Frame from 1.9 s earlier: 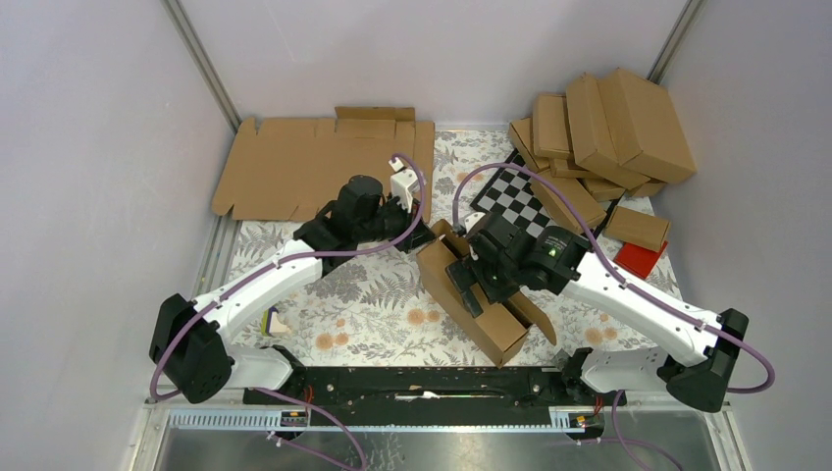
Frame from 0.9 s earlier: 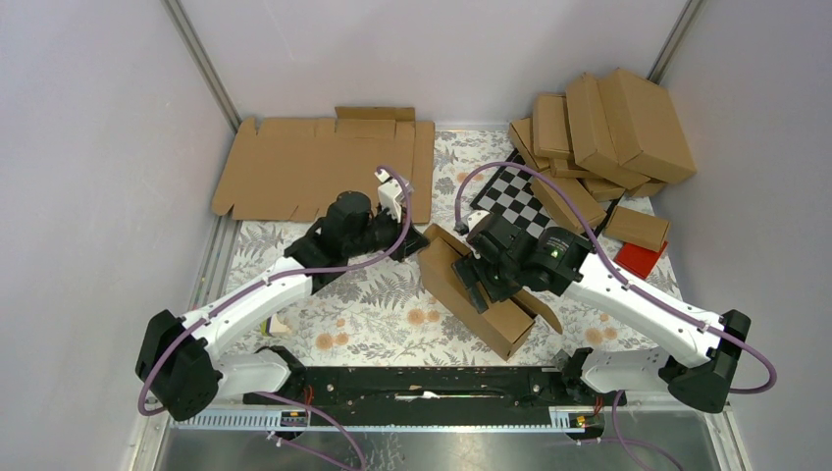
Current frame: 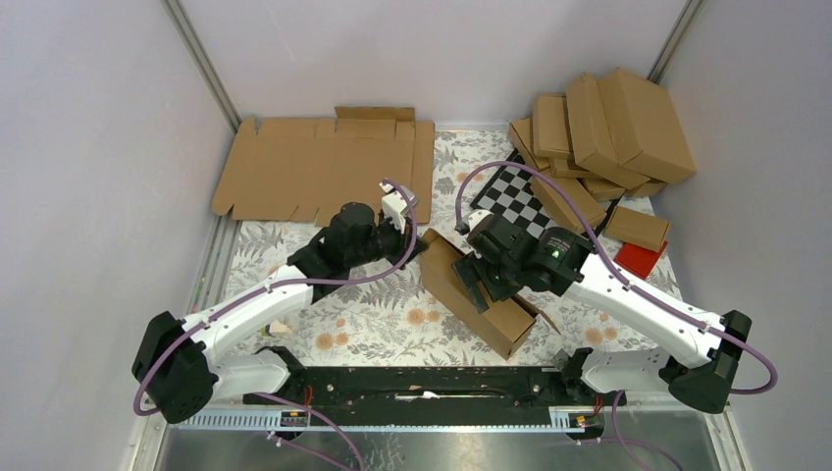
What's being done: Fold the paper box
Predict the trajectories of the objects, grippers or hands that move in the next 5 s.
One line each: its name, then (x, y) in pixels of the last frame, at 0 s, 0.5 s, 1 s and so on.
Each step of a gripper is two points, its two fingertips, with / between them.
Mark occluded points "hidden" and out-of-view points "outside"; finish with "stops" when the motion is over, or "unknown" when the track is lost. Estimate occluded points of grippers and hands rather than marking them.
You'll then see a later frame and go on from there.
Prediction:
robot's right gripper: (474, 300)/(505, 280) (488, 296)/(526, 276) (530, 310)/(567, 305) (536, 306)/(543, 306) (538, 310)/(543, 312) (530, 309)/(538, 314) (536, 312)/(536, 312) (541, 309)/(542, 309) (538, 311)/(539, 311) (536, 308)/(537, 308) (537, 303)/(537, 303)

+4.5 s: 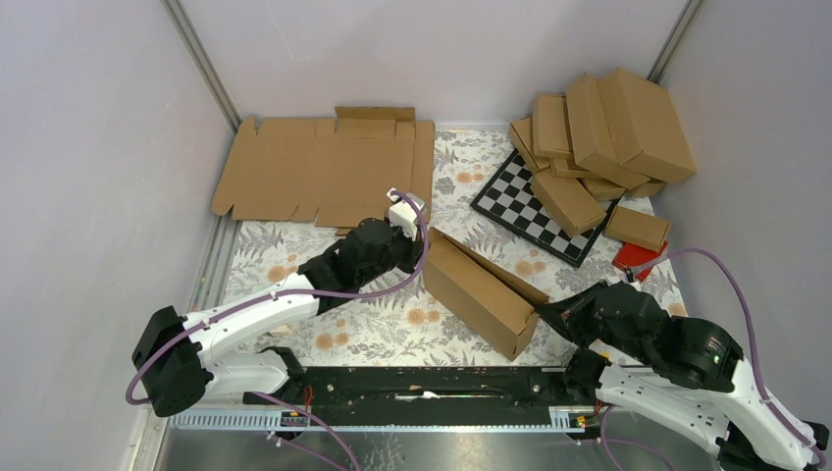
brown cardboard box: (484, 294) (485, 294) (475, 287) (471, 284) (464, 282) (471, 280) (475, 280) (476, 283) (477, 286) stops
robot's left gripper: (429, 244)/(429, 244) (428, 244)/(428, 244) (423, 240)/(423, 240) (422, 238)/(422, 238) (415, 233)/(415, 233) (423, 240)/(424, 240) (424, 239)/(424, 239) (425, 240)/(425, 240) (427, 242)/(427, 242) (412, 246)/(430, 255) (388, 216)/(423, 220)
robot's right gripper: (536, 308)/(537, 308) (537, 303)/(537, 303) (526, 308)/(527, 309) (525, 307)/(526, 307) (503, 312)/(544, 310) (494, 326)/(530, 308) (506, 299)/(544, 277) (496, 302)/(532, 279) (492, 310)/(527, 289) stops

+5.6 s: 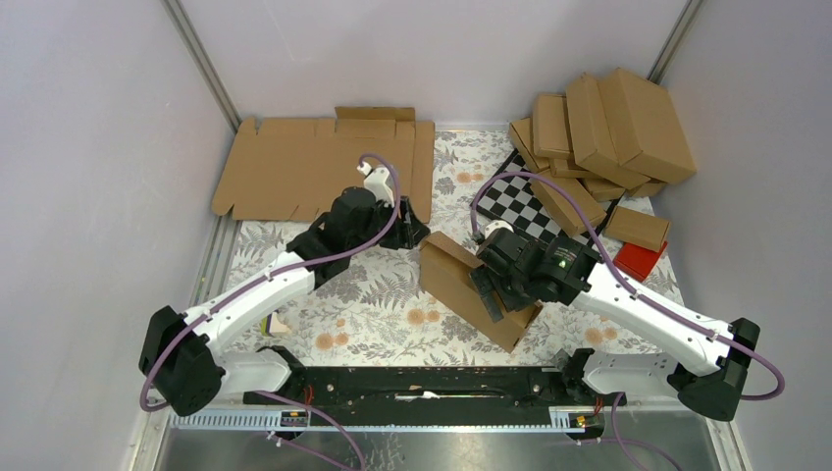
robot's left gripper: (412, 227)/(428, 229) (414, 234)/(424, 235) (414, 234)/(423, 235) (415, 235)/(422, 236) (411, 251)/(418, 252) (404, 252)/(415, 254) (455, 259)/(456, 259) (473, 293)/(473, 293) (474, 290)/(474, 290) (475, 289)/(475, 289) (465, 273)/(477, 278)
robot's right gripper: (493, 309)/(524, 291) (485, 310)/(520, 289) (504, 287)/(525, 279) (523, 313)/(523, 313) (508, 302)/(525, 298) (488, 318)/(523, 303) (500, 319)/(527, 307) (506, 328)/(525, 320) (505, 336)/(505, 336) (502, 342)/(502, 342) (476, 314)/(511, 299)

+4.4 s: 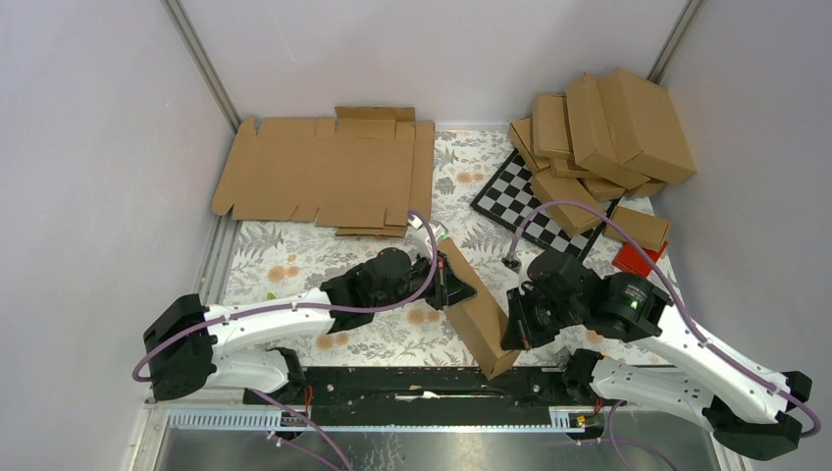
brown cardboard box: (472, 306) (473, 307) (473, 307) (473, 307) (474, 307) (474, 307) (475, 306) (479, 296) (518, 187) (601, 90) (660, 87)
robot's left gripper: (475, 289)/(475, 289) (469, 280)/(476, 284) (435, 237)/(437, 237) (438, 242)/(439, 242) (439, 242)/(439, 242) (436, 248)/(436, 248) (433, 242)/(433, 242) (423, 247)/(428, 247) (380, 242)/(400, 245) (387, 249)/(408, 252) (391, 247)/(413, 251)
robot's right gripper: (503, 345)/(503, 345) (480, 324)/(514, 310) (475, 316)/(511, 298) (471, 321)/(506, 303) (474, 321)/(509, 303) (471, 314)/(507, 295) (466, 318)/(502, 298) (475, 309)/(502, 294) (492, 209)/(517, 192) (610, 94)/(640, 86) (636, 97)/(669, 86)

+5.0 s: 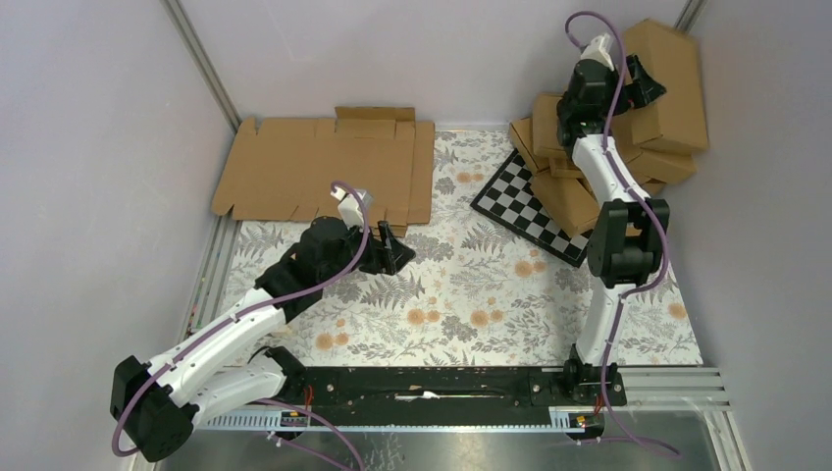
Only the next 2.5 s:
brown cardboard box: (664, 87) (662, 106) stops
robot's left gripper: (391, 247)/(413, 251) (386, 246)/(413, 251) (358, 237)/(392, 240) (298, 237)/(336, 233) (285, 229)/(319, 223) (292, 230)/(327, 227)
robot's right gripper: (634, 98)/(667, 88) (595, 76)/(638, 71) (543, 190)/(584, 193) (548, 240)/(584, 245) (544, 233)/(580, 238) (545, 230)/(581, 235)

